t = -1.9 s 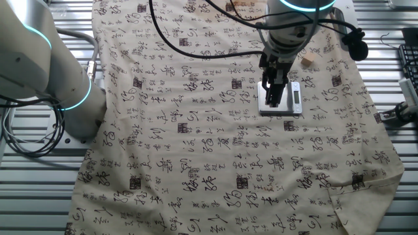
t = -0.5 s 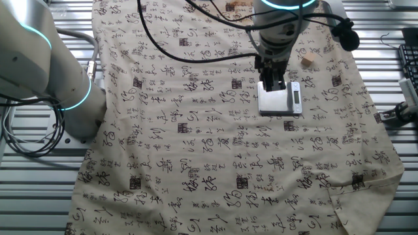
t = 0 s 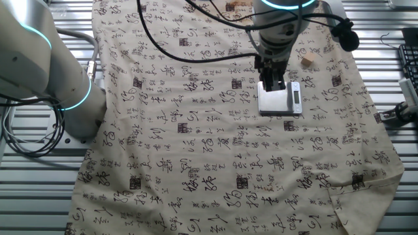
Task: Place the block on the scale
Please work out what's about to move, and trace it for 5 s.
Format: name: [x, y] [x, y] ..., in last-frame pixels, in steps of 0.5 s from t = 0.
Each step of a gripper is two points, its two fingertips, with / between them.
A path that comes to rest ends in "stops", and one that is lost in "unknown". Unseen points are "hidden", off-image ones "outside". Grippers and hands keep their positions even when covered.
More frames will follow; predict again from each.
gripper: [267, 87]/[267, 87] [268, 87]/[268, 87] [270, 86]/[270, 86] [275, 86]/[275, 86] [278, 83]/[278, 83] [282, 80]/[282, 80] [286, 77]/[286, 77] [289, 74]/[289, 74] [292, 69]/[292, 69] [290, 68]/[290, 68] [289, 66]/[289, 66]

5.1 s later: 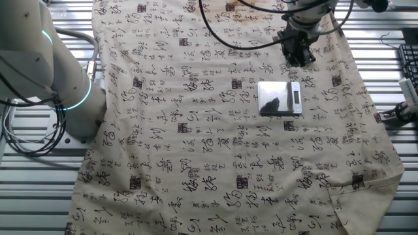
gripper: [289, 66]/[289, 66] [288, 66]/[288, 66] [288, 66]/[288, 66] [288, 66]/[288, 66] [288, 66]/[288, 66] [288, 65]/[288, 65] [287, 66]/[287, 66] [288, 66]/[288, 66] [289, 65]/[289, 65] [295, 64]/[295, 64] [301, 59]/[301, 59]

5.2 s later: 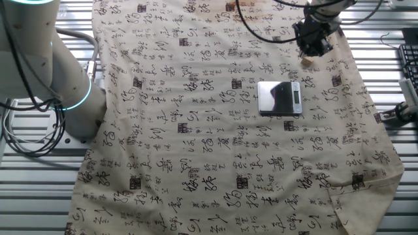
gripper: [303, 56]/[303, 56] [307, 53]/[307, 53] [311, 49]/[311, 49] [310, 48]/[310, 48] [311, 49]/[311, 49] [312, 49]/[312, 49] [312, 49]/[313, 49] [309, 47]/[318, 53] stops

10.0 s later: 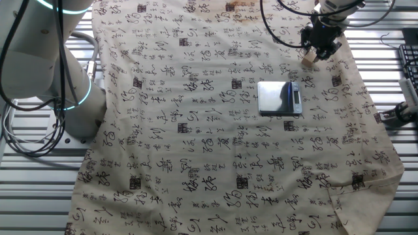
small wooden block: [308, 59] [308, 59] [309, 59] [309, 56] [307, 58] [304, 60] [305, 62] [304, 68] [300, 72] [297, 75] [294, 79]
gripper: [306, 55]/[315, 61] [307, 56]/[314, 60] [307, 55]/[314, 60] [308, 52]/[314, 57] [308, 51]/[314, 56] [304, 56]/[310, 62] [305, 59]/[311, 64] [303, 64]/[309, 70] [299, 68]/[305, 74] [296, 71]/[302, 77] [293, 74]/[299, 80]

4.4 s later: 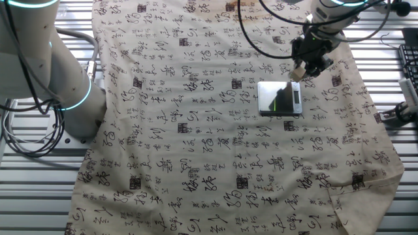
small wooden block: [297, 74] [294, 78] [292, 82] [289, 85] [285, 89] [281, 91] [279, 92] stops
gripper: [296, 71]/[302, 77] [294, 73]/[300, 80] [292, 77]/[298, 83] [288, 81]/[294, 88] [285, 84]/[291, 90] [281, 86]/[287, 92] stops

